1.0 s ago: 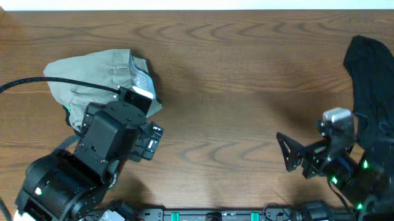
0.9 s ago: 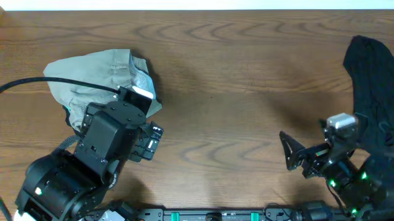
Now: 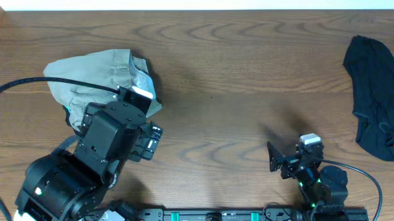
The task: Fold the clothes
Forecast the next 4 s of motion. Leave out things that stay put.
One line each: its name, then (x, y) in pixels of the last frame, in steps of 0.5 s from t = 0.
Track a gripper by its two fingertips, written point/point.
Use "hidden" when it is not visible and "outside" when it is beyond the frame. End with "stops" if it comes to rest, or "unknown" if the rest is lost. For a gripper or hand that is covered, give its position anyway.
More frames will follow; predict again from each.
robot's left gripper: (110, 107)/(151, 124) (110, 107)/(151, 124) (110, 107)/(151, 124) (90, 98)/(134, 102) (97, 127)/(134, 127) (109, 134)/(142, 135) (115, 136)/(146, 137) stops

